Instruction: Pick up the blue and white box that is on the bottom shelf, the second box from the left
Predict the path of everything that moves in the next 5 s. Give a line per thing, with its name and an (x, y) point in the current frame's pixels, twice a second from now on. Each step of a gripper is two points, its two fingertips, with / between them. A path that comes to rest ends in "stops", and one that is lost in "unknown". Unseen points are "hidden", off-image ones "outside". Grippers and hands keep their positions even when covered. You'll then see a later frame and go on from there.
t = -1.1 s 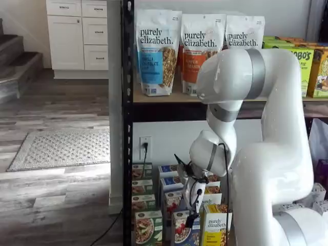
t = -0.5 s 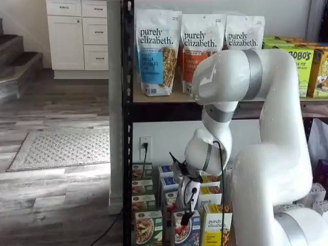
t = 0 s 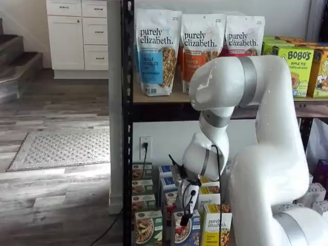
robot gripper: (182, 225)/(173, 217) (183, 225)/(173, 217) (184, 226)/(173, 219) (186, 229)/(173, 223) (188, 231)/(173, 226) (188, 231)/(173, 228) (187, 230)/(174, 228) (186, 230)/(175, 228) (186, 230)/(175, 228) (187, 232)/(176, 230) (189, 235)/(177, 232)

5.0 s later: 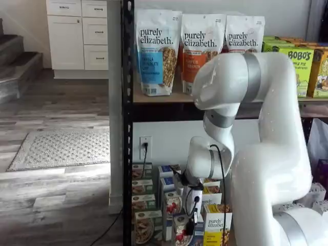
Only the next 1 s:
blue and white oatmeal box: (188, 234) (194, 237) (198, 233)
robot gripper: (189, 235)/(177, 232) (194, 238)/(182, 235) (199, 233)/(185, 230)

